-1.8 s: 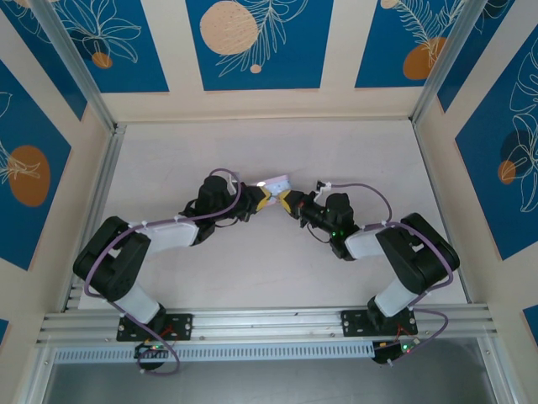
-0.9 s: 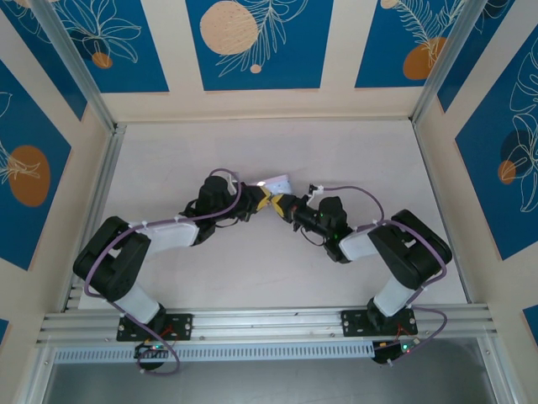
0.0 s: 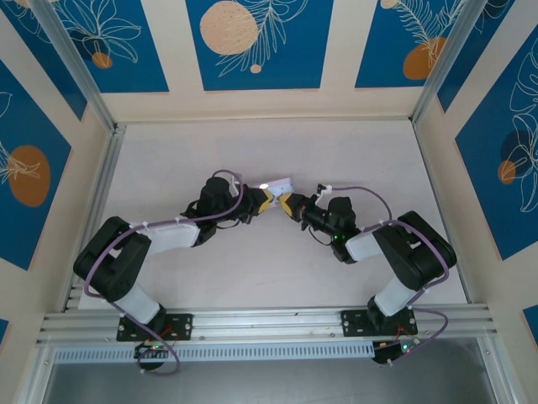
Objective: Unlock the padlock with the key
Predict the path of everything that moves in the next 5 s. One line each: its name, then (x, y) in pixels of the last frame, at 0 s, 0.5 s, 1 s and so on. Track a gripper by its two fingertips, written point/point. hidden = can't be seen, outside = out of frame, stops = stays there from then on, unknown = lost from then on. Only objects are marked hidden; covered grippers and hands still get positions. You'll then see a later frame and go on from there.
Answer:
small blue padlock: (273, 199) (273, 199) (268, 216) stops
small silver key: (277, 199) (284, 205) (288, 216) (288, 220) (287, 219) (286, 212) (284, 205) (280, 198) (277, 191) (276, 189) (275, 187)
robot's left gripper: (271, 199)/(272, 198) (271, 201)/(271, 200) (268, 217)/(269, 216) (258, 225)/(271, 218) (267, 211)/(278, 206) (279, 209)/(286, 204) (285, 208)/(288, 205) (288, 204)/(288, 204) (278, 188)/(278, 188) (275, 184)/(275, 184) (273, 181)/(273, 181)
robot's right gripper: (282, 197)/(282, 197) (288, 204)/(288, 204) (291, 212)/(291, 212) (292, 217)/(292, 217) (289, 213)/(289, 213) (287, 211)/(287, 211) (286, 211)/(286, 211) (287, 209)/(288, 210) (303, 188)/(308, 201) (291, 174)/(294, 183) (280, 176)/(282, 182)

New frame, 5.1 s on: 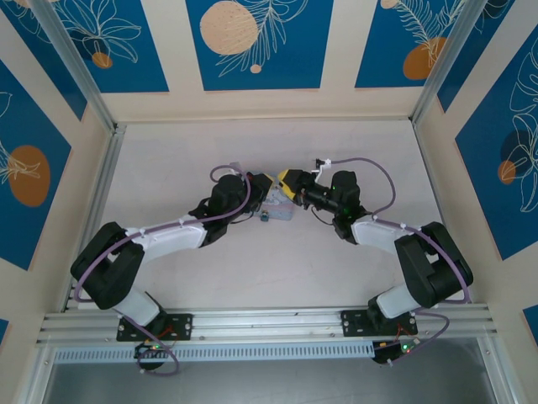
small silver key: (275, 186) (273, 185) (273, 185) (272, 184) (271, 184) (270, 185) (269, 187) (272, 191) (279, 203) (281, 200) (283, 198)
robot's left gripper: (272, 180)/(272, 180) (271, 178)/(272, 178) (271, 177)/(271, 177) (270, 178)/(270, 178) (270, 178)/(270, 178) (269, 180)/(269, 180) (267, 182)/(267, 182) (260, 193)/(267, 178) (239, 210)/(261, 202) (240, 229)/(262, 232) (250, 229)/(270, 233)
robot's right gripper: (279, 176)/(281, 182) (275, 179)/(277, 185) (275, 181)/(276, 184) (275, 181)/(275, 181) (273, 181)/(273, 184) (273, 185)/(274, 186) (273, 186)/(273, 186) (277, 188)/(277, 188) (282, 204)/(282, 204) (281, 211)/(281, 211) (286, 197)/(286, 197)

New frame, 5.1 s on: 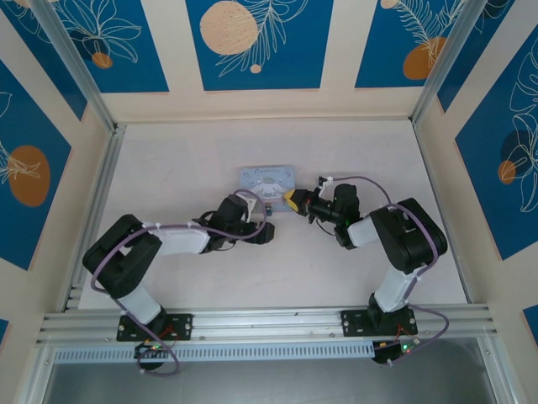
small blue padlock: (269, 211) hidden hidden hidden hidden hidden hidden hidden (277, 205) stops
small silver key: (283, 197) (283, 190) (282, 186) (282, 184) (282, 183) (282, 183) (282, 183) (282, 183) (289, 189) (291, 197) (293, 206)
robot's left gripper: (252, 227)/(272, 231) (255, 218)/(275, 222) (262, 209)/(282, 213) (274, 208)/(291, 209) (277, 208)/(293, 204) (278, 209)/(290, 205) (277, 210)/(284, 206) (279, 209)/(280, 209) (278, 210)/(279, 210) (274, 203)/(275, 202) (277, 203)/(278, 202)
robot's right gripper: (286, 195)/(286, 195) (285, 181)/(285, 181) (285, 183)/(285, 183) (285, 182)/(285, 182) (286, 182)/(286, 182) (286, 182)/(286, 182) (285, 181)/(285, 181) (286, 181)/(286, 181) (293, 184)/(293, 184) (300, 211)/(300, 211) (299, 217)/(299, 217)

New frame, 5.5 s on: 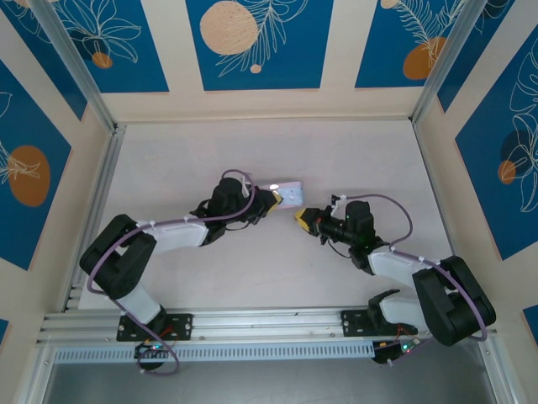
light blue cartoon tin box: (277, 196) (276, 196) (276, 196) (275, 196) (274, 196) (272, 195) (272, 195) (272, 194) (271, 194) stops
small silver key: (294, 215) (290, 208) (288, 205) (285, 204) (283, 203) (281, 202) (281, 202) (280, 200) (278, 198) (276, 194) (278, 199)
robot's right gripper: (297, 214)/(297, 214) (294, 207)/(294, 207) (292, 205)/(292, 205) (289, 203)/(289, 203) (287, 203)/(287, 203) (285, 202)/(285, 202) (285, 202)/(285, 202) (285, 201)/(285, 201) (282, 198)/(282, 198) (277, 192)/(277, 192) (287, 186)/(287, 193)

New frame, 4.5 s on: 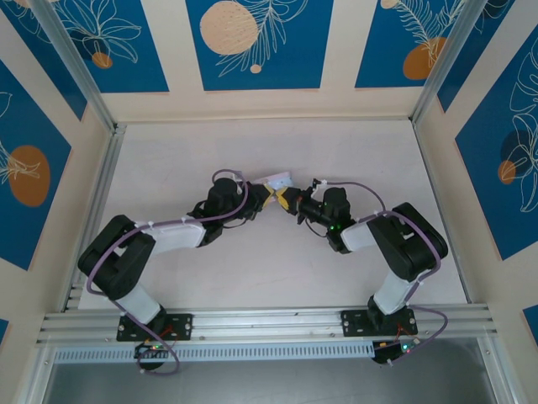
small blue padlock: (272, 194) (272, 198) (272, 202) (272, 202) (272, 202) (272, 205) (273, 208) (276, 209) (275, 212) (275, 215) (273, 219)
small silver key: (276, 194) (278, 199) (281, 205) (280, 205) (279, 205) (279, 209) (278, 214) (279, 216) (279, 219) (280, 221) (279, 226)
robot's left gripper: (272, 194)/(273, 193) (271, 202)/(271, 202) (271, 202)/(271, 202) (270, 201)/(271, 201) (269, 201)/(270, 200) (268, 206)/(269, 205) (272, 208)/(272, 208) (275, 208)/(275, 207) (275, 207)/(275, 207) (275, 207)/(276, 206) (272, 223)/(273, 223)
robot's right gripper: (277, 192)/(277, 192) (287, 185)/(287, 193) (286, 199)/(286, 205) (279, 200)/(279, 200) (279, 194)/(280, 203) (285, 191)/(294, 195) (282, 212)/(292, 208) (279, 219)/(289, 214) (280, 213)/(284, 210) (280, 212)/(287, 209) (295, 216)/(307, 216)

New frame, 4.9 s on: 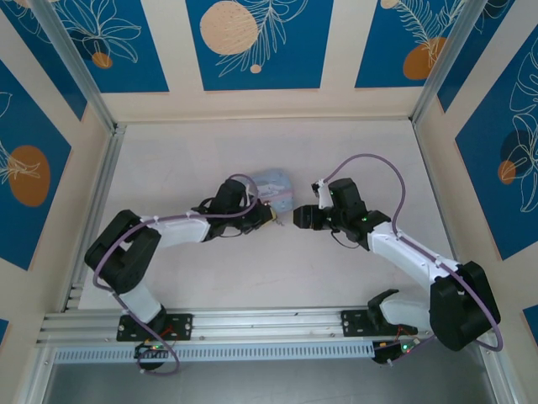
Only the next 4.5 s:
small silver key: (280, 223) (277, 235) (276, 233) (273, 231) hidden hidden hidden hidden (270, 231) (266, 228)
robot's left gripper: (273, 218)/(274, 217) (268, 232)/(278, 227) (243, 219)/(264, 210) (226, 211)/(249, 199) (228, 207)/(251, 195) (229, 208)/(251, 196) (230, 208)/(252, 196) (222, 209)/(245, 197) stops
robot's right gripper: (294, 215)/(307, 215) (283, 217)/(299, 222) (274, 215)/(290, 222) (267, 203)/(280, 209) (270, 222)/(282, 223) (268, 228)/(280, 226) (269, 225)/(275, 224) (273, 226)/(274, 226) (272, 226)/(273, 226) (267, 222)/(268, 222)

